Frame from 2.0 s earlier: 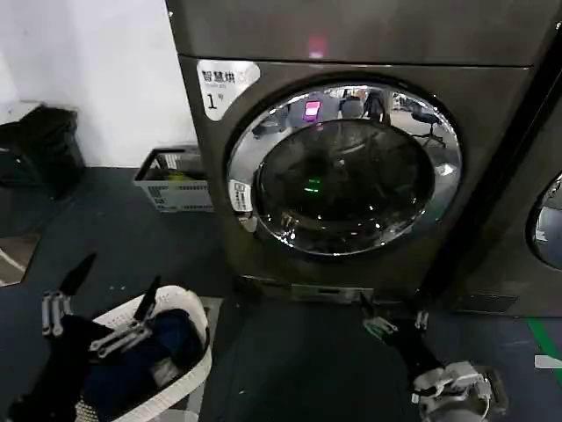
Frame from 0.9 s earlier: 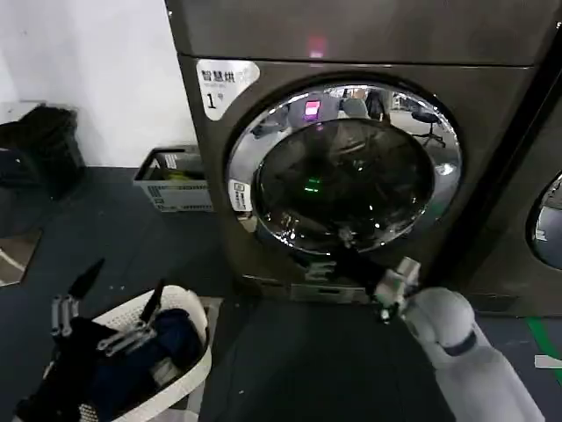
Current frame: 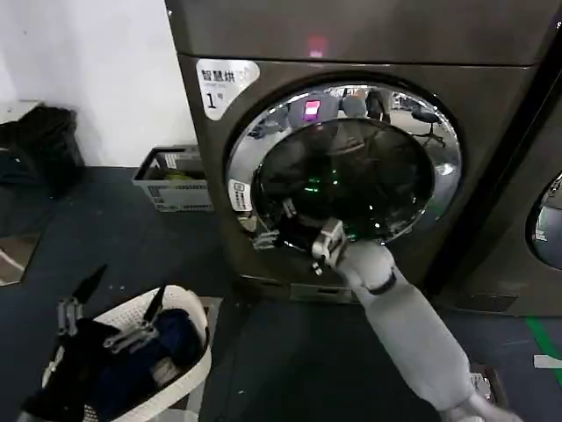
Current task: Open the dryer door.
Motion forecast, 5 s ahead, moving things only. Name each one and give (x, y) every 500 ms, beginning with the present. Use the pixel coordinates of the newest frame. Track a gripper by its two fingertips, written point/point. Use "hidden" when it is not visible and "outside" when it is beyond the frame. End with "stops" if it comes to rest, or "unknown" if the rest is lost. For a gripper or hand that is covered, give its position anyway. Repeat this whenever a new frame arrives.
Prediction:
round glass dryer door: (343, 170) (343, 170) (343, 178) (343, 187) (345, 198) (350, 209) (355, 217) (359, 222) (362, 227) (386, 254) (422, 279)
left gripper: (107, 264)/(165, 284) (105, 262)/(163, 279) (104, 248)/(156, 261) (103, 234)/(148, 243) (116, 208)/(151, 218) (158, 205)/(186, 224) (201, 212)/(223, 240) (231, 228)/(250, 259) (261, 243)/(269, 287) (283, 258)/(296, 303) (330, 280)/(343, 330)
right gripper: (237, 231)/(269, 194) (221, 225)/(254, 190) (231, 248)/(256, 206) (243, 274)/(259, 222) (272, 311)/(269, 244) (292, 329)/(293, 264) (324, 326)/(326, 263) (383, 304)/(399, 252) (486, 268)/(517, 237) outside outside

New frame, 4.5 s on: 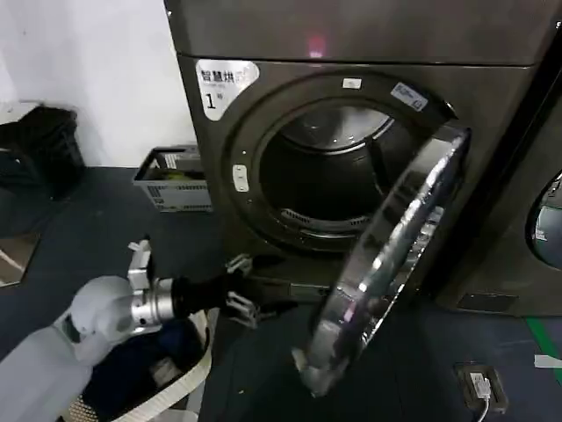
round glass dryer door: (387, 256) (425, 280) (465, 288) (496, 286) (511, 283) (524, 280) (530, 278) (535, 276) stops
left gripper: (284, 259)/(298, 304) (334, 281)/(346, 332) (388, 296)/(400, 351) (424, 288)/(441, 346) (453, 273)/(480, 330) (485, 269)/(513, 327) (498, 262)/(527, 321) (506, 258)/(536, 315) (503, 257)/(531, 312) (493, 253)/(522, 305) (478, 241)/(510, 295)

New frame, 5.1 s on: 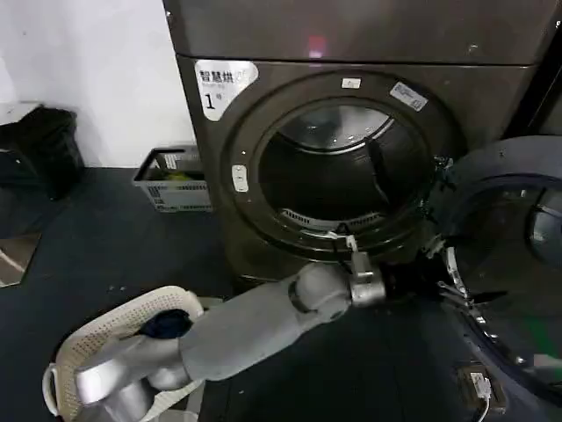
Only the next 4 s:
left gripper: (474, 238)/(508, 293) (431, 224)/(455, 280) (349, 239)/(369, 290) (276, 277)/(292, 323) (209, 299)/(223, 346) (149, 312)/(159, 360) (121, 324)/(126, 371) (113, 327)/(118, 373) (108, 328)/(112, 374)

